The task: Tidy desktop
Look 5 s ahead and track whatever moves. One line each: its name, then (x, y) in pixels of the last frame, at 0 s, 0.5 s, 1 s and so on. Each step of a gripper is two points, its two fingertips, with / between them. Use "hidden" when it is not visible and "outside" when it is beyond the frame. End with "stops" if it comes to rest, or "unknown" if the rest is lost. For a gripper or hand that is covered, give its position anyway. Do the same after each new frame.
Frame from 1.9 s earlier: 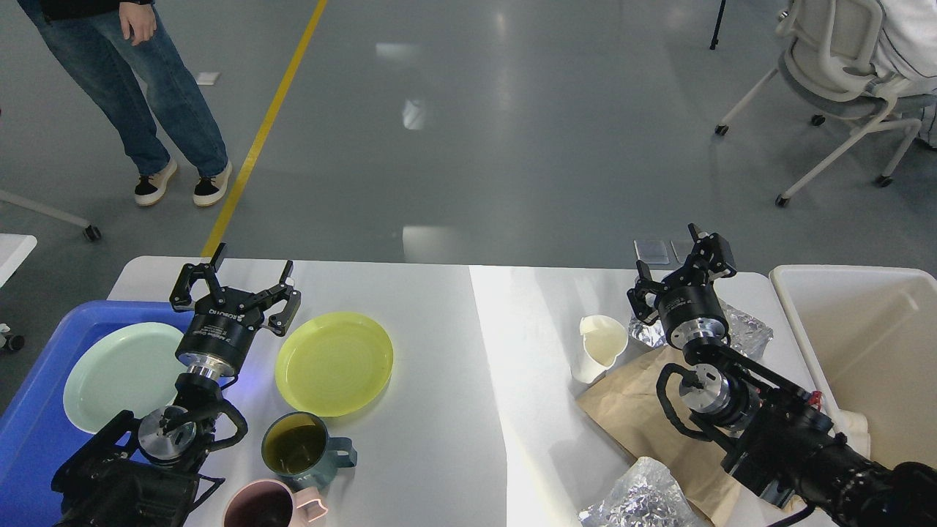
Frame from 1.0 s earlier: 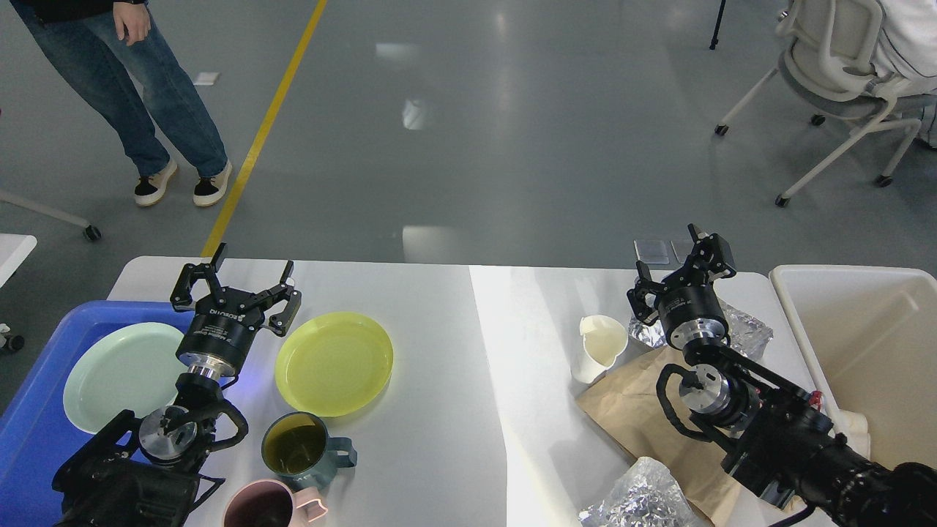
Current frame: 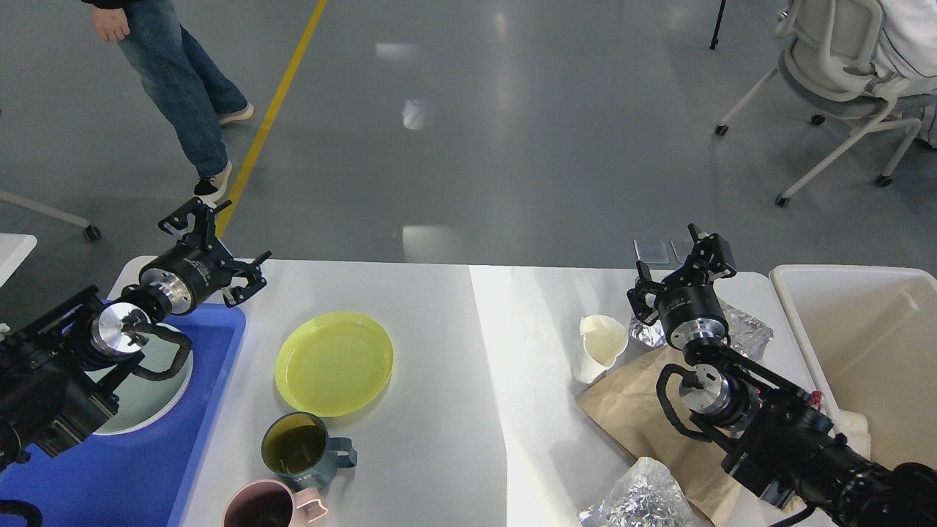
robot's left gripper: (228, 205)/(263, 253) (225, 89)/(214, 147) (299, 51)/(247, 83) (337, 273)/(272, 282) (292, 280)/(219, 287) (262, 315)/(186, 311) (244, 438)/(176, 432) (247, 488)/(184, 483) (217, 482)/(147, 484) (225, 467)/(155, 469) (244, 428)/(180, 431)

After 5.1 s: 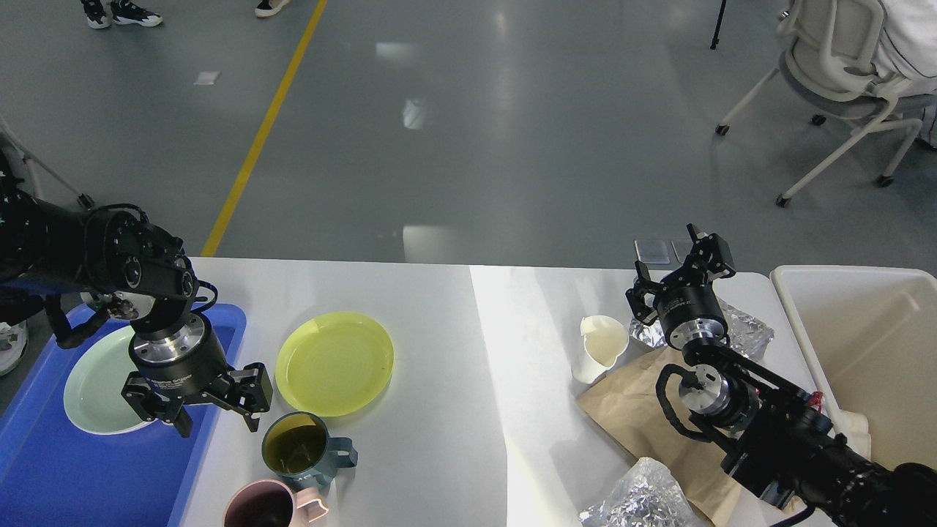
teal HOME mug: (305, 451) (305, 451) (305, 451) (305, 451) (305, 451) (305, 451) (306, 442) (304, 439) (257, 339) (118, 248) (20, 385)
robot's left gripper: (248, 424)/(186, 428) (266, 422)/(206, 425) (292, 443)/(234, 444) (285, 452)/(227, 452) (287, 453)/(231, 456) (283, 453)/(247, 456) (271, 453)/(269, 454) (271, 455)/(271, 455) (222, 324)/(222, 324) (120, 247)/(120, 247) outside

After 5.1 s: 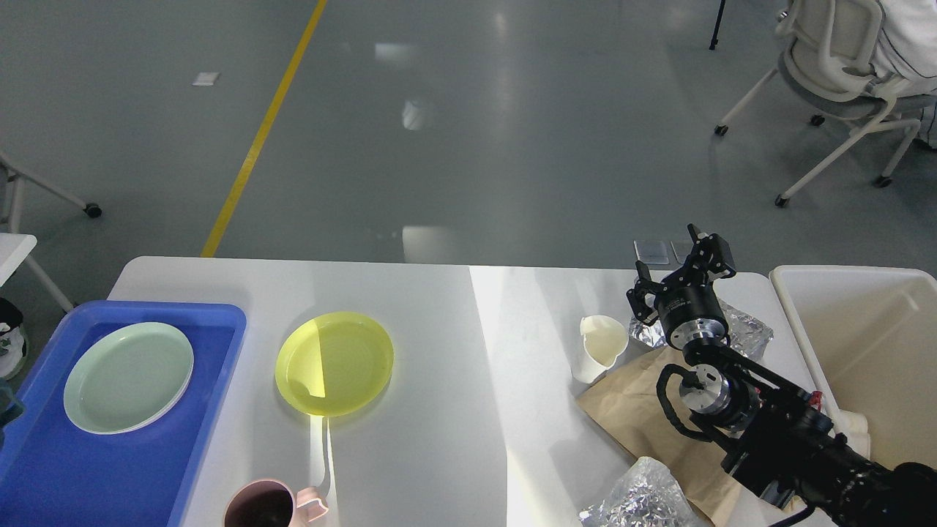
teal HOME mug: (4, 407) (5, 440) (9, 466) (11, 483) (13, 479) (14, 464) (19, 463) (23, 472) (19, 485) (17, 492) (18, 495)
robot's left gripper: outside outside outside outside outside outside outside outside (5, 508)/outside (4, 491)/outside outside

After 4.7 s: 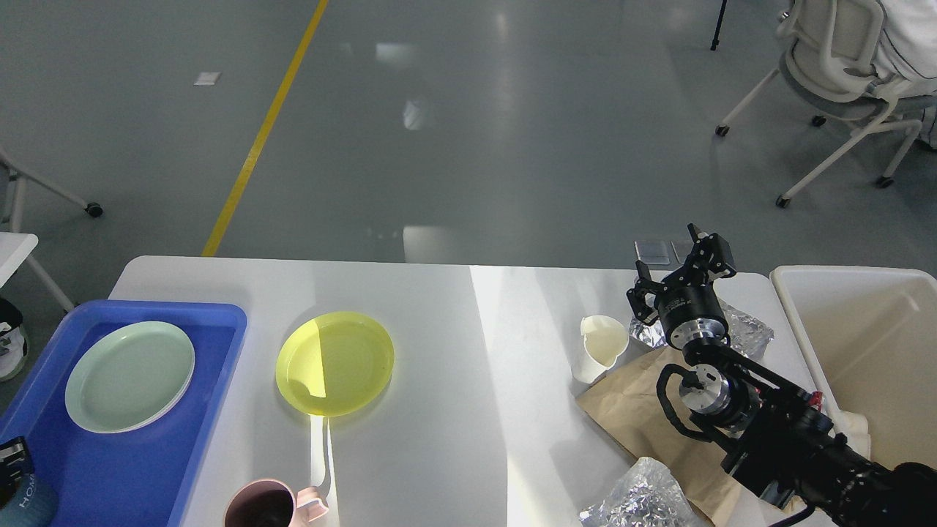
robot's left gripper: outside outside (29, 349)/outside (126, 151)/(52, 158) (194, 120)/(121, 118) (234, 177)/(166, 170) (275, 267)/(215, 259) (289, 364)/(233, 354) (297, 455)/(242, 441) (291, 516)/(238, 497) outside/(187, 507)

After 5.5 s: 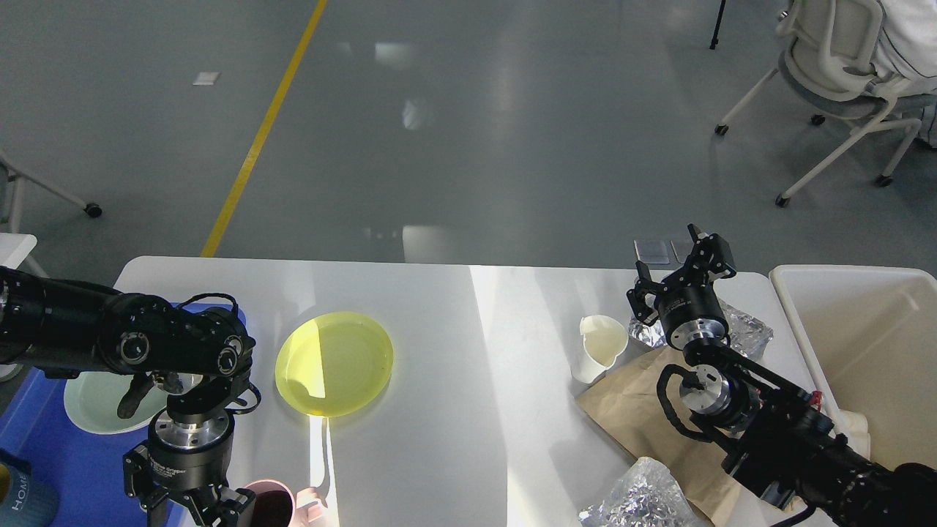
pink HOME mug: (271, 512) (271, 512) (271, 512) (271, 512) (271, 512) (266, 515) (264, 512) (235, 454) (198, 326) (176, 256) (130, 418)
robot's left gripper: outside/(158, 525) (228, 525)/(175, 501) (250, 521)/(197, 502) outside/(200, 512) outside/(203, 516) (239, 526)/(217, 519) (232, 515)/(232, 515) (221, 510)/(220, 510) (158, 333)/(157, 332) (152, 236)/(150, 236) (87, 424)/(85, 424)

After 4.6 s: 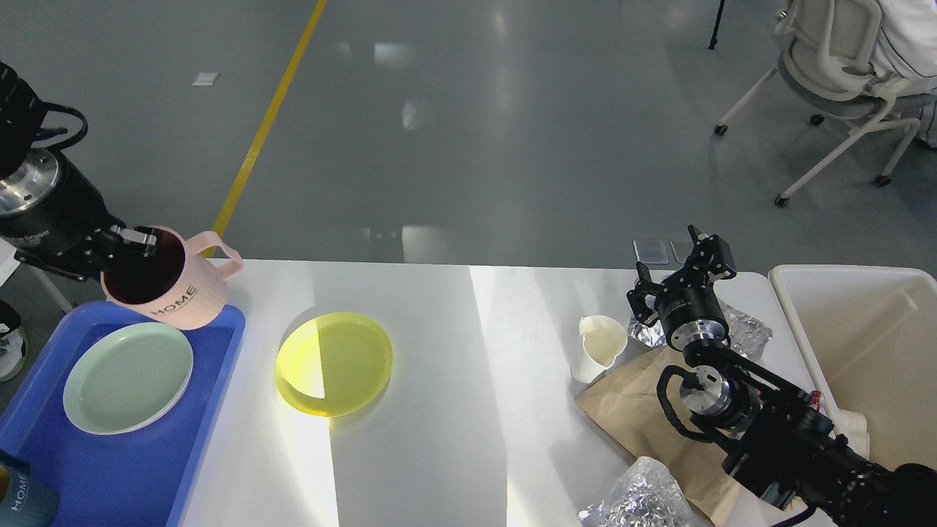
pink HOME mug: (171, 277) (116, 464) (84, 493) (95, 496) (94, 492) (91, 496) (86, 498) stops
robot's left gripper: (145, 267)/(143, 267) (80, 458)/(79, 458) (38, 497)/(36, 496) (53, 502)/(50, 502) (55, 494)/(49, 493) (78, 489)/(45, 485) (97, 484)/(21, 474) (82, 469)/(2, 453) (124, 379)/(44, 370) (182, 354)/(108, 358) (226, 393)/(164, 420)

